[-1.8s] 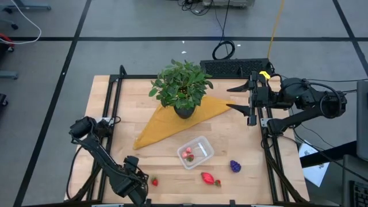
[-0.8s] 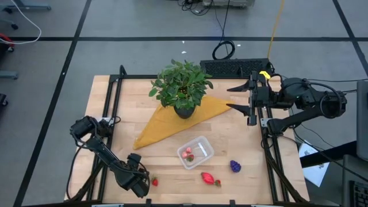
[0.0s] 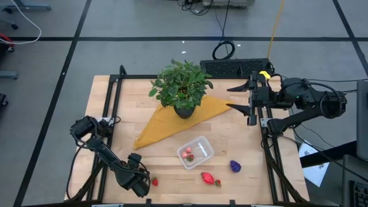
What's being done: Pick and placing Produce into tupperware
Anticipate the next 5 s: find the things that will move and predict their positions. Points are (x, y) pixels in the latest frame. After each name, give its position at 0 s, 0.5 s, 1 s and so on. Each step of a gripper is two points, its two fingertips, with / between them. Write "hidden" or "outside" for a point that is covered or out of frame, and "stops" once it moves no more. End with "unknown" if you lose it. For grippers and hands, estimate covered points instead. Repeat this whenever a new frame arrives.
robot's left gripper: (126, 167)/(136, 171) (126, 167)/(135, 170) (126, 167)/(136, 170) (137, 167)/(147, 172) (162, 158)/(170, 165) (180, 155)/(186, 163) (189, 149)/(195, 158) (194, 148)/(200, 157) (193, 147)/(199, 156) stops

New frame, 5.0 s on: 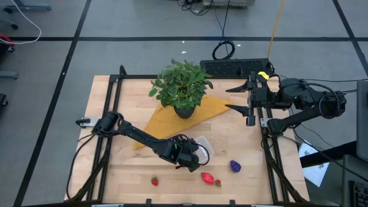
robot's left gripper: (191, 146)/(196, 155) (191, 147)/(196, 156) (190, 147)/(195, 156) (189, 149)/(194, 158) (189, 148)/(194, 158) (189, 146)/(195, 159) (190, 142)/(197, 157) (167, 150)/(174, 167) (137, 149)/(147, 164) (126, 149)/(137, 162) (128, 153)/(139, 165)
robot's right gripper: (225, 104)/(226, 91) (225, 104)/(226, 91) (225, 104)/(226, 91) (225, 105)/(226, 92) (225, 105)/(226, 92) (225, 105)/(226, 92) (225, 106)/(225, 93) (224, 108)/(224, 95) (222, 142)/(218, 129) (211, 179)/(205, 167) (212, 199)/(205, 188)

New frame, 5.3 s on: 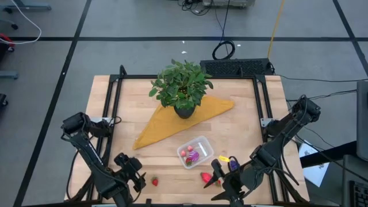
small red strawberry: (155, 182) (155, 182) (155, 182) (155, 182) (155, 182) (155, 182) hidden hidden hidden (173, 172) (180, 162)
robot's left gripper: (135, 159)/(145, 172) (144, 167)/(153, 181) (148, 175)/(158, 186) (148, 176)/(159, 186) (149, 177)/(160, 186) (150, 175)/(160, 183) (151, 179)/(157, 184) (153, 179)/(157, 182) (155, 178)/(158, 181) (164, 175)/(167, 179) (180, 162)/(182, 167)
robot's right gripper: (211, 200)/(205, 188) (211, 200)/(205, 188) (211, 200)/(205, 188) (211, 199)/(205, 188) (211, 199)/(205, 188) (211, 199)/(205, 188) (211, 199)/(205, 188) (211, 199)/(205, 188) (211, 199)/(205, 188) (208, 196)/(202, 185) (207, 193)/(201, 182)

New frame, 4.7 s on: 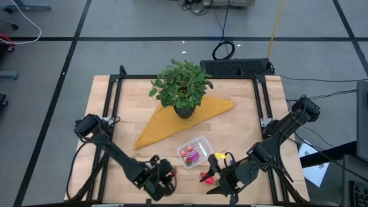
small red strawberry: (173, 172) (186, 156) (189, 153) (189, 156) stops
robot's left gripper: (172, 171)/(174, 176) (185, 156)/(187, 161) (186, 150)/(189, 155) (187, 153)/(189, 158) (187, 153)/(189, 158) (186, 153)/(189, 160) (185, 150)/(190, 159) (173, 145)/(177, 156) (150, 145)/(157, 155) (146, 142)/(153, 152) (142, 139)/(150, 149)
robot's right gripper: (207, 193)/(200, 182) (210, 190)/(204, 179) (212, 189)/(205, 178) (212, 189)/(205, 178) (212, 189)/(205, 178) (212, 189)/(206, 177) (212, 189)/(206, 177) (217, 190)/(211, 179) (214, 190)/(210, 178) (213, 177)/(212, 166) (220, 175)/(222, 167)

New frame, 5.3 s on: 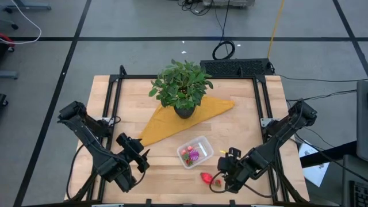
robot's right gripper: (223, 177)/(224, 169) (218, 182)/(218, 174) (215, 181)/(216, 174) (210, 183)/(211, 176) (206, 191)/(204, 183) (201, 194)/(198, 185) (189, 194)/(186, 185) (201, 196)/(200, 186) (201, 199)/(200, 190) (196, 204)/(194, 195) (202, 185)/(203, 177)

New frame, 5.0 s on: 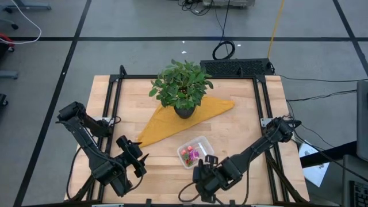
robot's right gripper: (202, 185)/(203, 177) (208, 190)/(210, 182) (210, 186)/(213, 179) (209, 186)/(212, 179) (208, 188)/(211, 179) (205, 193)/(209, 178) (203, 198)/(206, 182) (206, 192)/(211, 177) (206, 183)/(212, 170) stops

